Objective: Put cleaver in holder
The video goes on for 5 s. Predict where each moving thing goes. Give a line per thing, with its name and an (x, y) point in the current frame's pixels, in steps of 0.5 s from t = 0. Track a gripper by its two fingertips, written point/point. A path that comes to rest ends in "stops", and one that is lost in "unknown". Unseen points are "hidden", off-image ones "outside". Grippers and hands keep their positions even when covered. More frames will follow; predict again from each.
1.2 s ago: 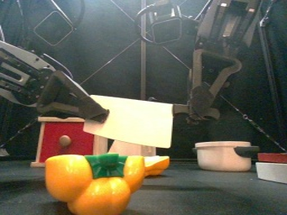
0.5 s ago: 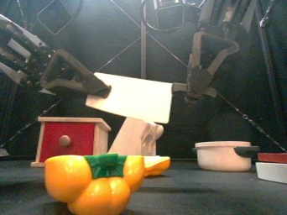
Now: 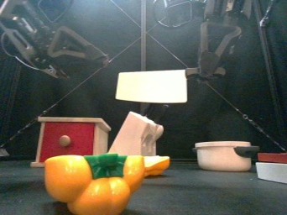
white toy cleaver with black handle: (159, 85) (164, 81) (167, 71) (165, 77) (163, 90) (163, 98) (164, 97) (163, 94) (165, 99) (163, 102) (160, 103)
left gripper: (107, 61)/(68, 77) (118, 82)/(112, 84) (118, 98)/(114, 99) (121, 112)/(116, 114) (121, 118)/(117, 120) (122, 121)/(117, 123) (122, 121)/(117, 123) (122, 121)/(117, 123) (122, 121)/(118, 123) (124, 120)/(120, 122) (117, 114)/(114, 116)
right gripper: (207, 75)/(202, 79) (197, 69)/(191, 71) (195, 57)/(189, 59) (190, 61)/(185, 62) (188, 71)/(183, 73) (188, 80)/(183, 81) (188, 79)/(183, 81) (188, 76)/(182, 77) (188, 80)/(183, 82) (186, 84)/(181, 85) (180, 84)/(175, 85)

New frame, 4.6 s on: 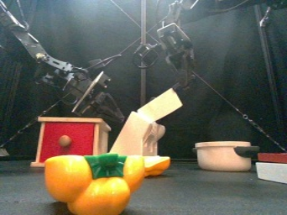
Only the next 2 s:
white toy cleaver with black handle: (163, 103) (159, 103) (155, 103) (148, 110) (143, 115)
left gripper: (124, 119)/(120, 122) (116, 113)/(112, 115) (105, 106)/(101, 108) (99, 101)/(96, 103) (99, 101)/(96, 103)
right gripper: (186, 85)/(181, 86) (179, 84)/(174, 84) (172, 82)/(167, 83) (162, 87)/(157, 87) (158, 92)/(153, 92)

